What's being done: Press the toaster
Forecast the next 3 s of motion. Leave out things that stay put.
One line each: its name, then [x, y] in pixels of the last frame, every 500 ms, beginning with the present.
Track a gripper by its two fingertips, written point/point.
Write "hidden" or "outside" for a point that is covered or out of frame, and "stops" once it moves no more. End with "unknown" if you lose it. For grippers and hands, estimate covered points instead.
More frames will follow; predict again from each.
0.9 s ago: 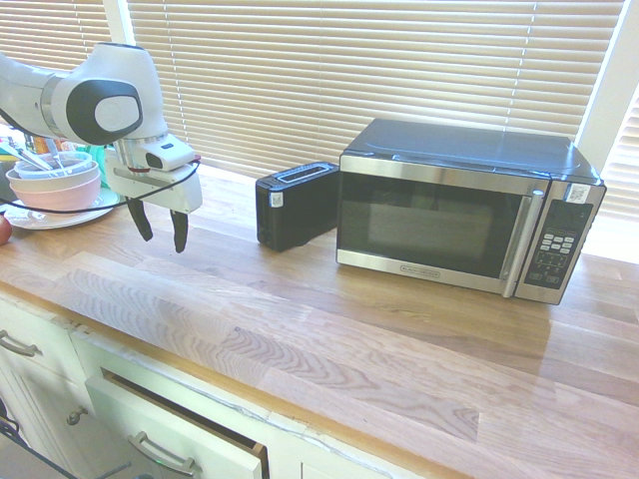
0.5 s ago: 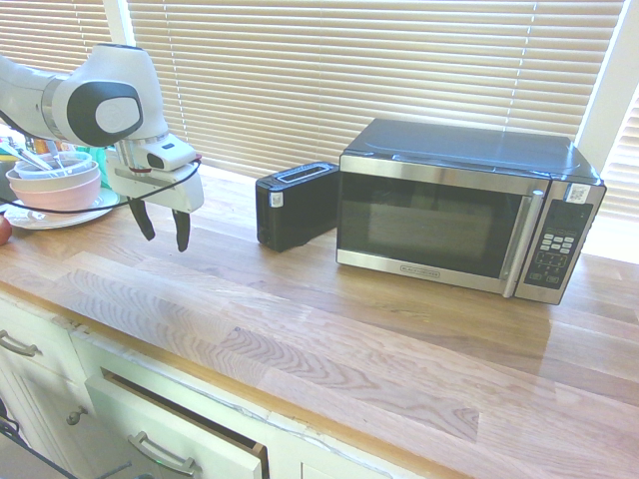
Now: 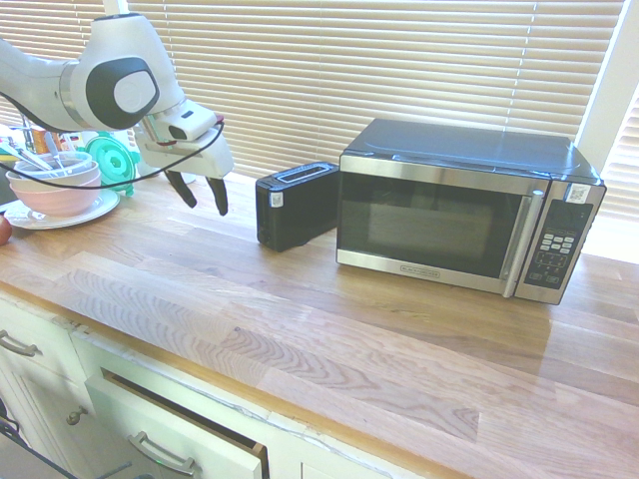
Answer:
gripper: [221, 210]/[192, 203] [260, 179]/[232, 175] [269, 177]/[240, 173] [259, 177]/[238, 174] [262, 177]/[251, 176] [257, 179]/[256, 179] [258, 182]/[258, 182]

